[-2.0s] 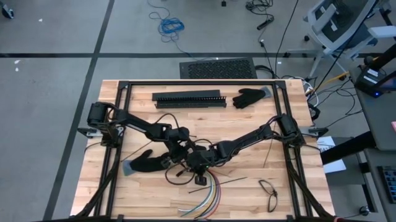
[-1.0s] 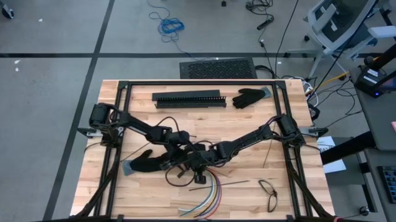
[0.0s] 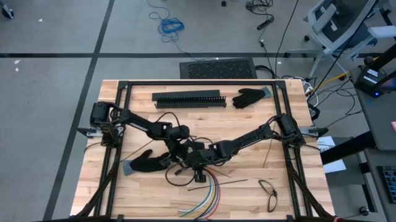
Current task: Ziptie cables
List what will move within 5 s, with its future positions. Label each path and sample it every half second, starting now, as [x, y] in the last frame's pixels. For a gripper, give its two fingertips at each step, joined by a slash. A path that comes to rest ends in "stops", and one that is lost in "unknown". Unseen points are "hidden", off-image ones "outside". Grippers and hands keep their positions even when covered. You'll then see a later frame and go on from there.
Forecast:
multicolored cable bundle: [208, 191] [208, 191] [209, 191] [209, 191] [210, 191] [210, 191] [208, 188] [206, 185] [204, 182] stops
black zip tie: [218, 184] [219, 185] [220, 185] [221, 186] [221, 186] [222, 186] [219, 184] [216, 182] [214, 180] [213, 178] [212, 177]
black zip tie: [207, 168] [208, 168] [208, 168] [208, 168] [208, 168] [208, 166] [207, 163] [207, 161] [206, 158] [203, 158] [201, 158]
robot's left gripper: [186, 166]/[183, 168] [187, 168]/[184, 170] [188, 167]/[185, 170] [188, 168]/[186, 170] [187, 169]/[187, 169] [188, 168]/[188, 168] [188, 169]/[188, 169] [178, 151]/[178, 151] [174, 141]/[174, 141] [176, 135]/[176, 135] [179, 134]/[178, 134]
robot's right gripper: [188, 165]/[188, 165] [189, 164]/[189, 164] [189, 164]/[189, 164] [188, 164]/[188, 164] [189, 163]/[189, 163] [189, 159]/[189, 159] [188, 153]/[188, 153] [190, 156]/[190, 156] [191, 153]/[191, 153] [188, 151]/[188, 151] [184, 152]/[184, 152]

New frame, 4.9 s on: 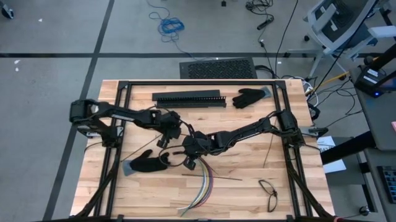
black zip tie: [201, 158] [199, 157] [197, 157] [198, 157] [198, 159] [196, 162] stops
robot's left gripper: [177, 135]/[177, 135] [189, 122]/[189, 122] [192, 118]/[192, 118] [188, 127]/[188, 127] [184, 134]/[184, 134] [191, 135]/[191, 135] [198, 138]/[198, 138] [197, 138]/[197, 138] [190, 114]/[190, 114] [197, 117]/[197, 117] [197, 124]/[197, 124]
robot's right gripper: [184, 152]/[184, 152] [181, 154]/[181, 154] [179, 155]/[179, 155] [183, 158]/[183, 158] [187, 162]/[187, 162] [179, 166]/[179, 166] [177, 166]/[177, 166] [173, 163]/[173, 163] [173, 162]/[173, 162] [177, 167]/[177, 167] [178, 169]/[178, 169]

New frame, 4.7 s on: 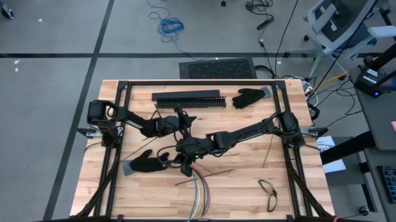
black zip tie: [204, 176] [209, 178] [213, 179] stops
robot's left gripper: [196, 114]/[196, 114] [195, 128]/[195, 128] [191, 131]/[191, 131] [192, 132]/[192, 132] [192, 127]/[192, 127] [202, 109]/[202, 109] [213, 103]/[213, 103] [220, 111]/[220, 111] [222, 131]/[222, 131] [233, 109]/[233, 109] [233, 89]/[233, 89]
robot's right gripper: [177, 166]/[177, 166] [180, 170]/[180, 170] [189, 166]/[190, 164] [186, 169]/[190, 161] [185, 166]/[188, 157] [187, 149]/[190, 138] [184, 140]/[188, 129] [181, 150]/[186, 141] [175, 142]/[178, 129] [171, 135]/[170, 123] [176, 143]/[169, 132]

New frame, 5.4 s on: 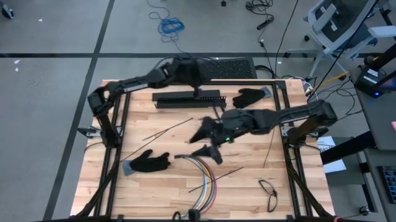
multicolored cable bundle: [205, 184] [205, 184] [205, 184] [205, 184] [205, 184] [205, 184] [204, 184] [200, 176] [197, 159] [193, 157] [191, 154]
black zip tie: [216, 179] [216, 179] [216, 179] [216, 179] [216, 179] [216, 179] [215, 179] [212, 177] [215, 174] [212, 180] [207, 185]
black zip tie: [196, 165] [196, 165] [196, 165] [196, 165] [196, 165] [196, 165] [195, 164] [190, 160] [185, 148] [176, 142] [176, 138]
robot's left gripper: [210, 80]/[210, 80] [177, 120]/[177, 120] [170, 142]/[170, 143] [179, 146]/[176, 153] [179, 149]/[177, 156] [179, 154]/[177, 162] [178, 154]/[177, 159] [179, 144]/[179, 146] [182, 128]/[181, 129] [173, 121]/[172, 123] [182, 121]/[181, 123]
robot's right gripper: [189, 154]/[187, 143] [223, 143]/[229, 133] [210, 165]/[215, 157] [215, 163]/[220, 154] [219, 158]/[225, 149] [220, 158]/[226, 149] [220, 159]/[227, 149] [216, 153]/[224, 145] [207, 125]/[217, 120] [199, 108]/[201, 110] [184, 122]/[188, 121]

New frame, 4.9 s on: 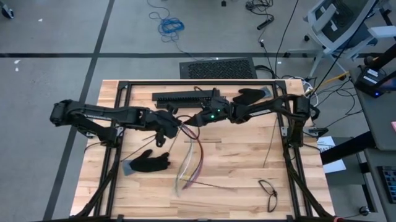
multicolored cable bundle: [191, 154] [191, 152] [191, 150] [191, 151] [191, 150] [191, 150] [191, 150] [190, 149] [187, 143] [184, 137] [184, 131]
black zip tie: [208, 184] [202, 186] [200, 183] [197, 187] [198, 186] [199, 186] [199, 186] [198, 186] [196, 181] [195, 179] [194, 177]
black zip tie: [176, 138] [179, 141] [179, 139] [179, 141] [179, 141] [179, 141] [179, 141] [179, 140] [173, 129] [171, 122] [170, 116]
robot's left gripper: [179, 122]/[178, 124] [181, 121]/[180, 123] [183, 118]/[183, 120] [182, 121]/[181, 122] [183, 119]/[183, 121] [182, 120]/[181, 121] [181, 119]/[181, 121] [181, 117]/[181, 119] [177, 111]/[176, 112] [169, 99]/[169, 101] [170, 102]/[170, 104]
robot's right gripper: [184, 122]/[188, 120] [183, 118]/[185, 118] [182, 123]/[184, 122] [182, 120]/[184, 120] [182, 121]/[183, 121] [182, 121]/[183, 121] [182, 122]/[183, 122] [182, 121]/[183, 121] [182, 121]/[182, 121] [182, 123]/[182, 123] [180, 107]/[181, 107]

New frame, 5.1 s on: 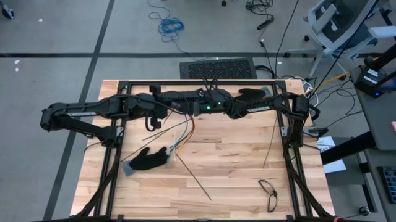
multicolored cable bundle: [184, 131] [184, 126] [183, 125] [184, 125] [185, 126] [186, 126] stops
black zip tie: [169, 115] [170, 120] [170, 117] [171, 116] [172, 114] [173, 112] [173, 112] [175, 113] [177, 113] stops
robot's right gripper: [177, 107]/[179, 106] [176, 114]/[178, 113] [179, 135]/[180, 133] [198, 141]/[203, 134] [186, 118]/[192, 112] [183, 105]/[188, 101] [181, 107]/[184, 103] [179, 106]/[183, 100] [175, 107]/[179, 101] [175, 103]/[179, 99] [175, 103]/[177, 101]

